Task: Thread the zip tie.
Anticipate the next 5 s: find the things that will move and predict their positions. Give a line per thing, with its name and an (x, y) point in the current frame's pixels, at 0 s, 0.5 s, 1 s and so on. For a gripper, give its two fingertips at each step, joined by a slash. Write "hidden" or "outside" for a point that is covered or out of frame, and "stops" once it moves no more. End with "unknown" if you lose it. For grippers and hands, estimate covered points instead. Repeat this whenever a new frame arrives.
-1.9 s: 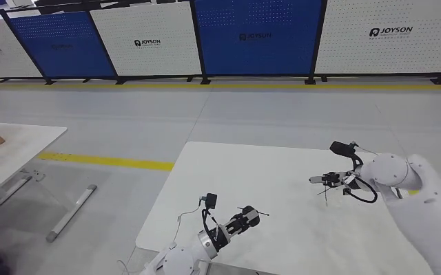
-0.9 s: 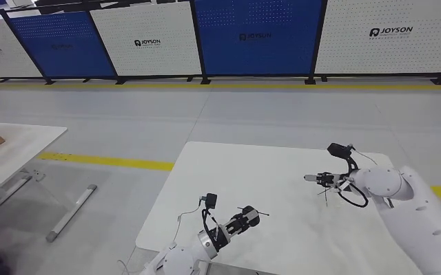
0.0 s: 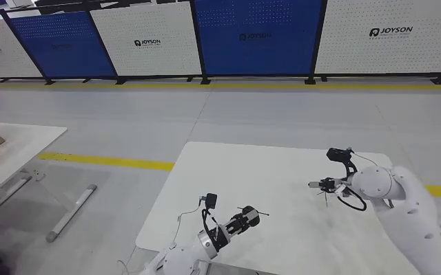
robot's right gripper: (308, 185)/(343, 190) (309, 186)/(346, 191) (315, 189)/(342, 193) (323, 191)/(336, 194) (321, 193)/(332, 195) (320, 194)/(331, 196) (320, 195)/(330, 197) (321, 196)/(329, 197) (325, 196)/(325, 196) (324, 195)/(324, 195) (324, 191)/(324, 191)

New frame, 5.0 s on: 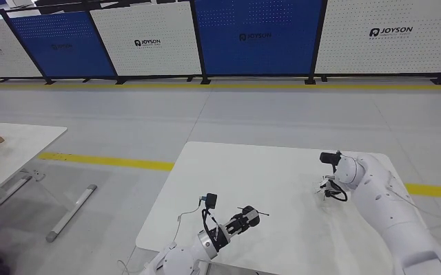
black zip tie: (254, 211) (254, 211) (254, 211) (254, 211) (254, 211) (254, 211) (254, 211) (254, 211) (262, 214) (271, 218) (269, 216)
black zip tie: (325, 190) (326, 190) (325, 187) (324, 192) (325, 198) (327, 199) (326, 203) (331, 204) (331, 204) (331, 204) (327, 206)
robot's left gripper: (258, 209)/(258, 209) (258, 209)/(258, 209) (258, 209)/(258, 209) (258, 209)/(258, 209) (258, 209)/(258, 209) (258, 209)/(258, 209) (258, 209)/(258, 209) (258, 209)/(258, 209) (259, 209)/(259, 209) (278, 218)/(278, 218) (272, 214)/(272, 214)
robot's right gripper: (324, 191)/(324, 191) (325, 193)/(325, 193) (325, 194)/(325, 194) (326, 184)/(327, 184) (322, 197)/(322, 197) (323, 198)/(323, 198) (321, 203)/(322, 203) (326, 202)/(326, 202) stops

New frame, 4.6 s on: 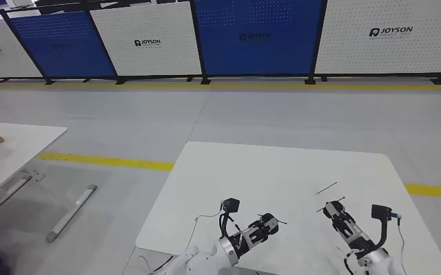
black zip tie: (273, 219) (268, 216) (263, 213) (262, 210) (260, 207) stops
black zip tie: (331, 204) (326, 206) (322, 209) (314, 210) (306, 210) (297, 211) (297, 211) (295, 209) (291, 206) stops
robot's left gripper: (278, 218)/(278, 218) (269, 213)/(269, 214) (268, 212)/(268, 212) (264, 204)/(264, 204) stops
robot's right gripper: (326, 203)/(326, 203) (326, 203)/(326, 203) (318, 205)/(318, 205) (312, 209)/(312, 209) (307, 209)/(307, 209) (292, 209)/(292, 209) (292, 209)/(292, 209) (294, 206)/(294, 206) (287, 203)/(287, 203) stops

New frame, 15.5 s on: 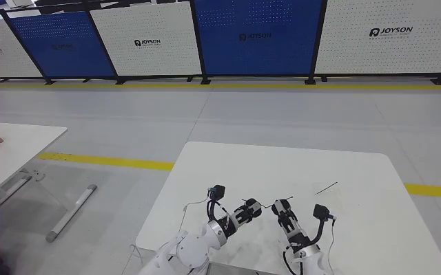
robot's left gripper: (261, 202)/(261, 202) (263, 202)/(264, 202) (264, 201)/(264, 200) (263, 201)/(263, 200) (264, 200)/(264, 200) (265, 202)/(265, 202) (263, 201)/(264, 201) (266, 205)/(269, 204) (269, 206)/(269, 205) stops

